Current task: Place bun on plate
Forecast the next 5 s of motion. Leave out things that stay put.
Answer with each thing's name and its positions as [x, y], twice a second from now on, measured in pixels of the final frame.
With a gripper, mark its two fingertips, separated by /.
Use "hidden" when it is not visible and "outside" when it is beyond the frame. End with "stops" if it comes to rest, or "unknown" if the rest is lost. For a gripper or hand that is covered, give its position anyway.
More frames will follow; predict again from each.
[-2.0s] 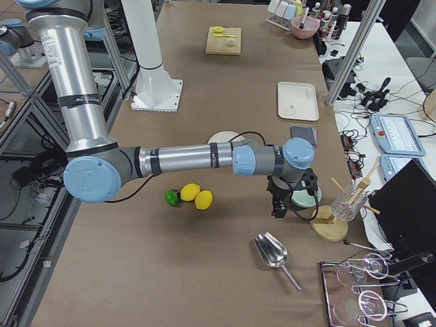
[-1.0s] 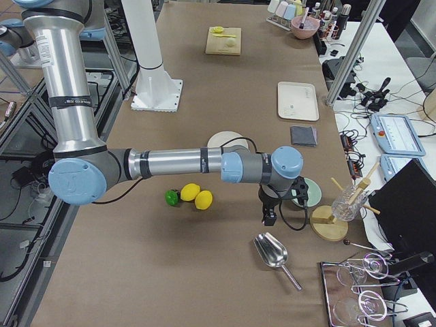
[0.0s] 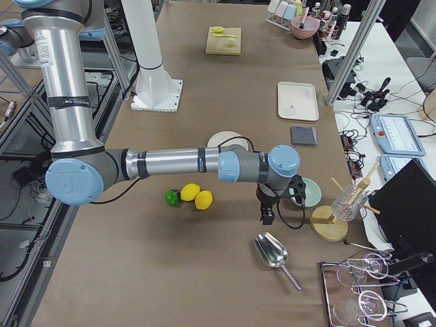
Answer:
round cream plate: [228, 148] [228, 148] [228, 148] [228, 148] [228, 148] [228, 148] [228, 148] [228, 148] [228, 148] [230, 139] [231, 126]
right gripper: [266, 225]/[266, 218] [267, 223]/[267, 217] [268, 222]/[267, 215] [268, 218]/[267, 211] [267, 213]/[267, 207] [266, 209]/[266, 203] [258, 193]/[257, 187] [247, 174]/[247, 168] [241, 168]/[241, 163] [244, 159]/[243, 155] [244, 144]/[243, 140]

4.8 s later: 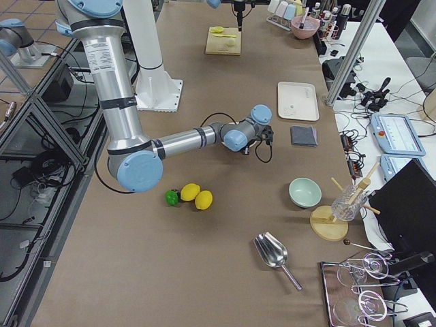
round cream plate: [232, 134] [231, 117] [231, 100] [231, 90] stops
small pale bun: [231, 42] [231, 42] [231, 42] [231, 42] [231, 42] [232, 43] [235, 43] [238, 44] [234, 63] [230, 80] [231, 85]
left gripper: [240, 31]/[240, 28] [240, 32]/[240, 29] [240, 33]/[240, 30] [237, 37]/[237, 33] [233, 42]/[233, 39] [233, 45]/[233, 41] [236, 45]/[236, 42] [239, 46]/[239, 43] [234, 65]/[234, 61] [231, 82]/[230, 78] [231, 88]/[231, 83]
right gripper: [245, 154]/[245, 150] [242, 133]/[241, 129] [238, 113]/[238, 109] [237, 101]/[236, 97] [238, 102]/[237, 98] [243, 103]/[242, 99] [251, 106]/[250, 102] [260, 109]/[259, 105] [268, 132]/[267, 128] [273, 151]/[271, 147] [272, 154]/[270, 149]

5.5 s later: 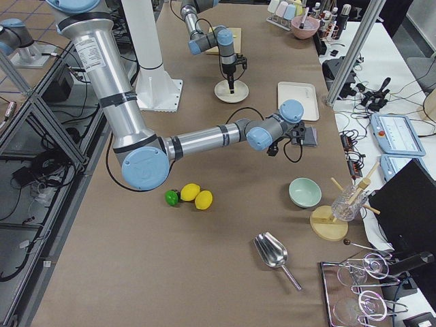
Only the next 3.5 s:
left gripper: [232, 93]/[232, 89] [242, 66]/[242, 62] [252, 38]/[252, 35] [256, 18]/[256, 15] [249, 8]/[249, 5] outside outside outside
right gripper: [271, 156]/[269, 151] [275, 174]/[274, 169] [280, 193]/[278, 187] [282, 210]/[281, 203] [282, 224]/[280, 217] [276, 223]/[275, 216] [270, 220]/[269, 213] [264, 218]/[264, 211]

